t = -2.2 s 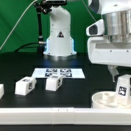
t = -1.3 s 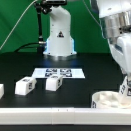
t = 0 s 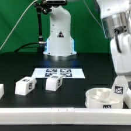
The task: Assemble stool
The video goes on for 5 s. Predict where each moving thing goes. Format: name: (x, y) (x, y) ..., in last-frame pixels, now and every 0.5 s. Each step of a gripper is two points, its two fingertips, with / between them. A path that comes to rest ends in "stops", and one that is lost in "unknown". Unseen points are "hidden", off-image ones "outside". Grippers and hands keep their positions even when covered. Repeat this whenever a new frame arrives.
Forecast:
gripper: outside (129, 69)/(130, 75) (122, 69)/(128, 75) (93, 74)/(98, 78) (89, 75)/(103, 78) (79, 77)/(100, 78) (79, 78)/(103, 80) (72, 81)/(96, 83) (54, 83)/(76, 86) (45, 83)/(65, 85) (37, 83)/(56, 86)

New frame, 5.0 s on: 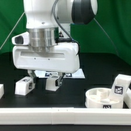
white tagged stool leg: (54, 82) (54, 82) (54, 82) (55, 82) (54, 82) (54, 82) (54, 82) (54, 82) (56, 81) (61, 79) (66, 76)
white tagged stool leg: (26, 86) (26, 86) (26, 86) (26, 86) (26, 86) (26, 86) (26, 85) (25, 86) (23, 86) stops
gripper: (37, 83)/(56, 86) (45, 81)/(65, 82) (48, 80)/(67, 80) (47, 79)/(66, 80) (46, 80)/(64, 81) (39, 75)/(58, 77) (39, 77)/(56, 80) (41, 79)/(58, 83) (45, 81)/(56, 83) (50, 80)/(60, 82) (61, 72)/(71, 74)

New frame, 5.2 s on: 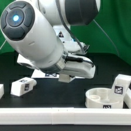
white tagged stool leg: (68, 75) (71, 72) (77, 74) (82, 77) (87, 77) (92, 77) (96, 77) (95, 78) (96, 80) (97, 81) (97, 83)
gripper: (61, 73)/(71, 75) (64, 70)/(76, 71) (66, 70)/(78, 71) (75, 67)/(89, 67) (76, 66)/(90, 66) (80, 64)/(94, 64) (89, 67)/(103, 66) (87, 68)/(101, 68) (89, 70)/(102, 70) (90, 71)/(103, 71) (90, 73)/(103, 73)

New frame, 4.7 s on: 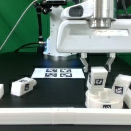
white tagged stool leg: (97, 82) (97, 84) (97, 86) (98, 86) (97, 86) stops
gripper: (90, 72)/(104, 71) (90, 74)/(103, 74) (91, 76)/(104, 76) (91, 77)/(104, 77) (84, 70)/(109, 70) (84, 70)/(109, 70) (82, 71)/(106, 70) (83, 76)/(108, 74) (89, 77)/(103, 76) (90, 77)/(103, 77) (90, 76)/(103, 78)

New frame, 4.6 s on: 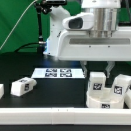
round white stool seat: (105, 99) (107, 99) (108, 99) stops
white tagged stool leg: (97, 86) (97, 86) (97, 85) (97, 85) (98, 84) (97, 84) (96, 84) stops
gripper: (90, 77)/(103, 77) (91, 76)/(103, 78) (95, 75)/(105, 79) (100, 75)/(105, 79) (104, 75)/(106, 79) (104, 75)/(102, 80) (105, 75)/(102, 79) (105, 68)/(103, 76) (101, 67)/(109, 75) (97, 67)/(114, 73) (91, 70)/(116, 72)

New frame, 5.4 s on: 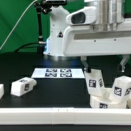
white tagged stool leg: (95, 83) (95, 83) (95, 83) (95, 83) (95, 83) (94, 83) (96, 83) (97, 84) (98, 84) (100, 84) (101, 85)
gripper: (91, 72)/(118, 71) (91, 74)/(115, 71) (89, 76)/(107, 71) (90, 78)/(105, 73) (90, 80)/(104, 75) (93, 80)/(101, 77) (91, 79)/(102, 78) (90, 79)/(103, 79) (92, 78)/(105, 80) (93, 78)/(103, 81) (96, 79)/(99, 82)

